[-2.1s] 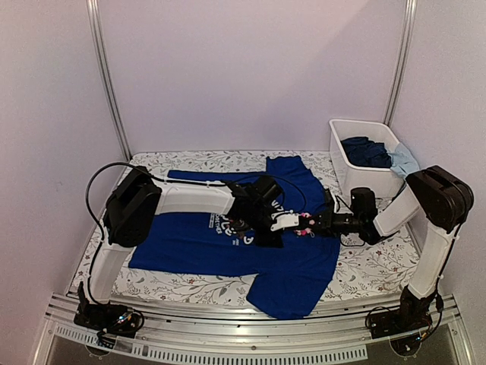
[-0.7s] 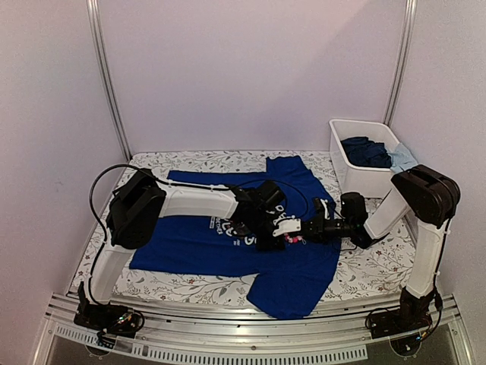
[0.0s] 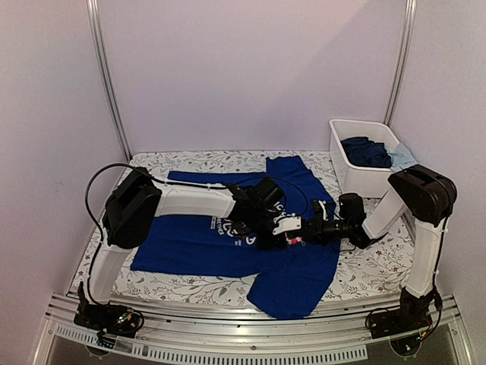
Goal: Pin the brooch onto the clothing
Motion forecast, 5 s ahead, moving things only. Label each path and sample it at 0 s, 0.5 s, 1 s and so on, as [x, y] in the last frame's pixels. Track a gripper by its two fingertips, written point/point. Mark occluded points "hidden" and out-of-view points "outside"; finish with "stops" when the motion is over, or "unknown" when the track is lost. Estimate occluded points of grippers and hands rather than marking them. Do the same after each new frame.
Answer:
pink flower brooch: [294, 235] [293, 237] [293, 239] [293, 240] [292, 242] [291, 243] [291, 244] [292, 244] [295, 247] [296, 250] [295, 252]
robot's left gripper: [285, 247]/[285, 247] [284, 247]/[284, 247] [285, 247]/[285, 247] [285, 245]/[285, 245] [283, 247]/[281, 255] [283, 246]/[282, 253] [285, 253]/[285, 253] [285, 250]/[285, 250] [289, 249]/[289, 250] [287, 245]/[286, 253] [283, 252]/[282, 263]
robot's right gripper: [293, 232]/[293, 233] [291, 235]/[292, 236] [290, 237]/[291, 238] [289, 239]/[290, 240] [288, 242]/[289, 243] [288, 242]/[289, 244] [288, 242]/[289, 243] [289, 243]/[290, 244] [293, 245]/[294, 246] [294, 251]/[295, 253] [293, 251]/[294, 252]

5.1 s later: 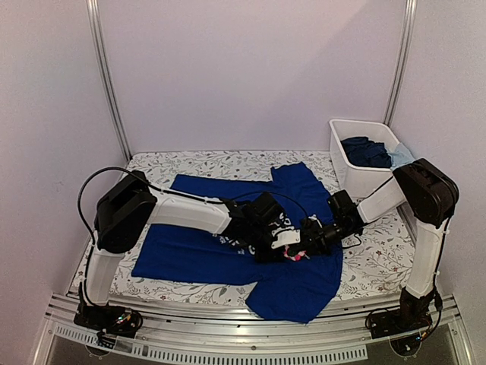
robot's left gripper: [283, 252]/[283, 261] [285, 253]/[285, 253] [285, 252]/[285, 252] [284, 253]/[284, 253] [283, 251]/[283, 251] [282, 251]/[283, 253] [281, 244]/[279, 255] [281, 250]/[275, 261] [280, 259]/[277, 267] [281, 263]/[281, 263] [282, 257]/[282, 257]
robot's right gripper: [293, 251]/[294, 252] [294, 250]/[295, 252] [293, 252]/[293, 253] [288, 253]/[289, 255] [286, 253]/[287, 254] stops

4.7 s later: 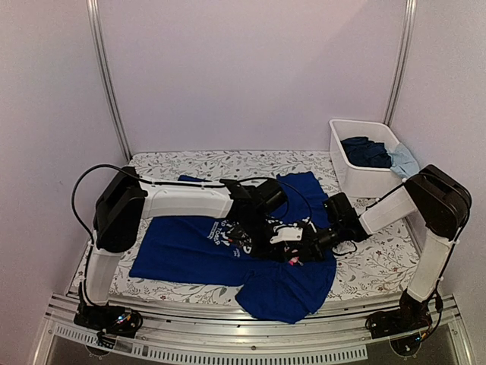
robot's left gripper: [282, 259]/[282, 259] [283, 256]/[283, 256] [284, 253]/[283, 260] [282, 244]/[280, 263] [277, 239]/[275, 262] [279, 247]/[279, 268] [281, 257]/[281, 261] [281, 258]/[281, 261] [282, 258]/[282, 260] [281, 258]/[282, 259] [282, 253]/[283, 254]
robot's right gripper: [285, 257]/[286, 258] [286, 254]/[287, 256] [287, 252]/[287, 254] [284, 256]/[285, 257] [283, 259]/[283, 260] [282, 258]/[283, 259] [283, 258]/[283, 259] [283, 259]/[284, 260] [285, 252]/[287, 257] [292, 247]/[296, 253] [301, 238]/[309, 242]

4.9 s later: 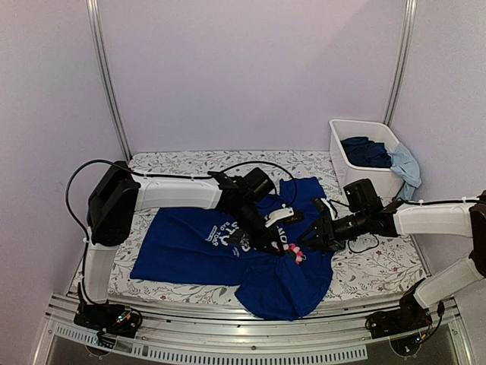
pink flower brooch: [293, 252] [293, 252] [292, 252] [289, 251] [288, 249] [288, 249] [282, 249] stops
robot's left gripper: [283, 254]/[283, 255] [283, 252]/[283, 253] [282, 253]/[282, 254] [280, 255]/[281, 256] [281, 255]/[281, 256] [277, 251]/[278, 252] [271, 253]/[272, 254] stops
robot's right gripper: [298, 241]/[306, 245] [303, 264]/[315, 266] [295, 279]/[300, 280] [302, 261]/[303, 261] [300, 258]/[310, 256] [295, 251]/[307, 237] [291, 264]/[303, 245] [275, 261]/[287, 238] [271, 253]/[280, 238] [273, 250]/[280, 241] [275, 247]/[280, 241]

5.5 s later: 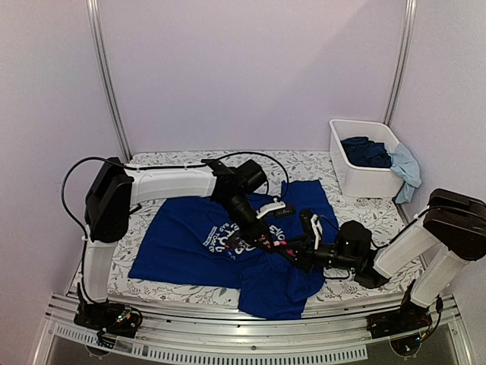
blue printed T-shirt: [242, 240] [242, 239] [243, 239] [243, 239] [242, 239] [244, 237] [246, 234] [247, 233] [246, 232] [243, 228] [242, 227]
robot's left gripper: [273, 251]/[274, 252] [274, 250]/[274, 251] [276, 251]/[276, 252] [276, 250]/[276, 251] [266, 255]/[266, 256] [261, 262]/[248, 275] [225, 240]/[215, 253] [194, 178]/[198, 189] [197, 178]/[202, 188] [191, 169]/[197, 178] [187, 171]/[195, 184]
robot's right gripper: [276, 247]/[280, 243] [279, 244]/[280, 242] [281, 250]/[284, 246] [280, 254]/[286, 244] [305, 207]/[318, 206] [312, 222]/[329, 222] [301, 185]/[315, 184] [293, 180]/[306, 176] [296, 282]/[296, 282] [305, 295]/[305, 295] [308, 226]/[308, 226]

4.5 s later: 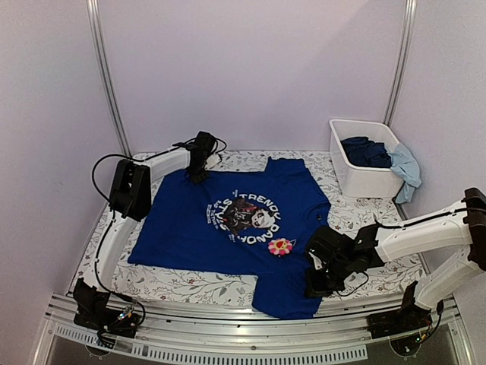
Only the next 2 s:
robot's left gripper: [191, 169]/[197, 178] [185, 172]/[193, 185] [145, 247]/[149, 259] [149, 232]/[155, 248] [128, 176]/[147, 180]
robot's right gripper: [306, 296]/[306, 296] [310, 220]/[310, 220] [322, 210]/[322, 210] [312, 203]/[331, 202] [344, 163]/[369, 169]

